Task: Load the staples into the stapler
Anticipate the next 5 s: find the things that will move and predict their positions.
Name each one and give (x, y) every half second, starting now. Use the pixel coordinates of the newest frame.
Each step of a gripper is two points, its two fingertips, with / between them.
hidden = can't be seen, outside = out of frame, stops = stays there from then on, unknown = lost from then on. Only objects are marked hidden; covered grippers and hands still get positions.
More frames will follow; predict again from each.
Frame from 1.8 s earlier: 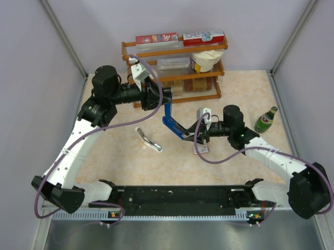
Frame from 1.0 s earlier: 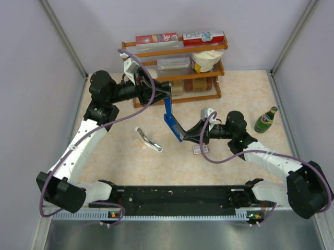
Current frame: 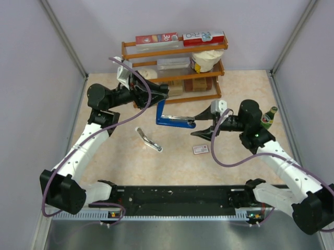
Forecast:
blue stapler: (170, 117) (168, 122) (167, 126) (170, 131) (170, 131) (170, 131) (170, 131) (170, 131) (172, 130) (178, 126) (180, 121)
robot's left gripper: (167, 90)/(168, 94) (167, 90)/(168, 95) (171, 95)/(172, 100) (176, 100)/(176, 105) (176, 100)/(176, 105) (176, 101)/(176, 106) (176, 101)/(176, 106) (176, 101)/(177, 106) (174, 100)/(175, 105) (169, 95)/(170, 100) (165, 94)/(166, 98)
robot's right gripper: (190, 133)/(191, 119) (192, 140)/(193, 128) (189, 130)/(190, 117) (172, 128)/(172, 117) (170, 130)/(169, 119) (167, 134)/(166, 124) (166, 132)/(166, 125) (166, 131)/(165, 128) (169, 130)/(169, 127) (176, 124)/(176, 121) (178, 120)/(179, 117)

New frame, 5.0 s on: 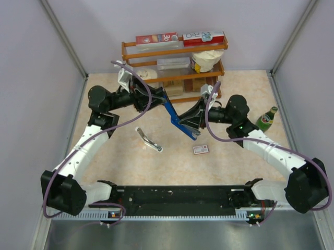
blue stapler: (180, 121) (180, 119) (180, 118) (183, 116) (185, 117) (186, 121) (186, 123) (182, 123) (177, 124) (174, 124) (173, 125)
robot's left gripper: (165, 94)/(166, 98) (162, 95)/(163, 100) (159, 97)/(160, 101) (156, 94)/(159, 103) (154, 96)/(158, 106) (151, 97)/(155, 107) (149, 98)/(153, 108) (145, 99)/(150, 109) (143, 100)/(148, 110) stops
robot's right gripper: (178, 120)/(179, 117) (180, 118)/(180, 115) (181, 117)/(181, 114) (184, 112)/(186, 109) (187, 112)/(188, 110) (187, 118)/(188, 116) (186, 119)/(188, 117) (180, 120)/(181, 118) (174, 122)/(176, 119) (173, 123)/(175, 120) (172, 124)/(174, 122)

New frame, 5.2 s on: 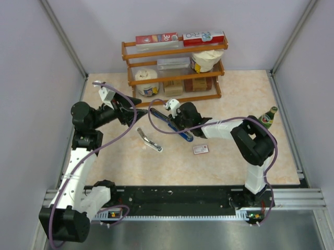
robot's left gripper: (141, 100)/(147, 110) (141, 101)/(147, 110) (147, 109)/(153, 121) (180, 130)/(182, 144) (196, 144)/(197, 159) (200, 144)/(202, 158) (200, 147)/(201, 154) (200, 148)/(201, 154) (199, 146)/(200, 157) (200, 150)/(200, 159) (201, 151)/(201, 159)
robot's right gripper: (172, 124)/(174, 122) (169, 125)/(174, 119) (188, 120)/(193, 108) (221, 129)/(230, 119) (235, 124)/(247, 117) (234, 126)/(244, 118) stops

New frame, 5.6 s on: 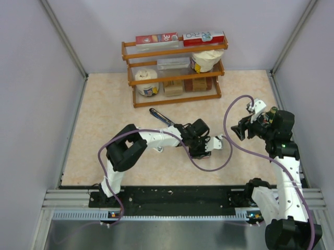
small white and red staple box: (202, 153) (199, 150) (197, 146) (198, 143) (198, 143) (198, 143) (198, 143) (198, 143) (199, 144) stops
robot's left gripper: (201, 151)/(201, 159) (197, 152)/(197, 158) (194, 142)/(195, 149) (196, 141)/(196, 148) (196, 140)/(197, 148) (196, 140)/(197, 148) (196, 140)/(197, 147) (196, 140)/(197, 148) (195, 141)/(196, 148) (193, 143)/(194, 150) (193, 143)/(194, 151)
robot's right gripper: (232, 127)/(242, 119) (230, 128)/(240, 121) (224, 129)/(231, 126) (211, 132)/(215, 131) (204, 138)/(207, 137) (204, 139)/(205, 138) (204, 139)/(205, 139) (203, 140)/(203, 140) (204, 140)/(204, 140) (207, 140)/(207, 140) (208, 142)/(208, 142)

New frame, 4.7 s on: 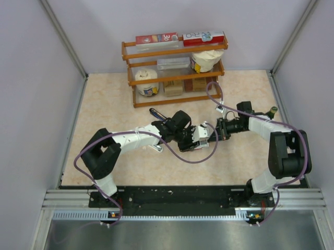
small white and red staple box: (199, 145) (200, 147) (201, 150) (202, 152) stops
robot's left gripper: (193, 143)/(194, 150) (193, 144)/(194, 152) (194, 150)/(195, 157) (194, 150)/(195, 160) (201, 149)/(202, 160) (200, 151)/(201, 159) (200, 151)/(201, 159) (199, 149)/(201, 160) (191, 129)/(195, 146) (152, 115)/(160, 132) (126, 130)/(139, 145)
robot's right gripper: (208, 141)/(208, 141) (208, 142)/(208, 142) (209, 144)/(209, 144) (211, 146)/(211, 146) (212, 147)/(212, 146) (212, 147)/(212, 147) (214, 146)/(215, 146) (214, 146)/(216, 146) (219, 137)/(222, 135) (215, 137)/(216, 130) (209, 145)/(207, 139)

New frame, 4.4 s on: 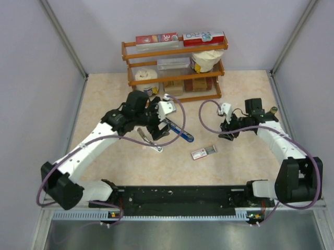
robot's left gripper: (162, 116)/(169, 133) (128, 127)/(140, 142) (125, 134)/(137, 147) (123, 135)/(136, 148) stops
robot's right gripper: (218, 136)/(221, 129) (210, 143)/(209, 136) (210, 151)/(208, 145) (211, 153)/(209, 148) stops

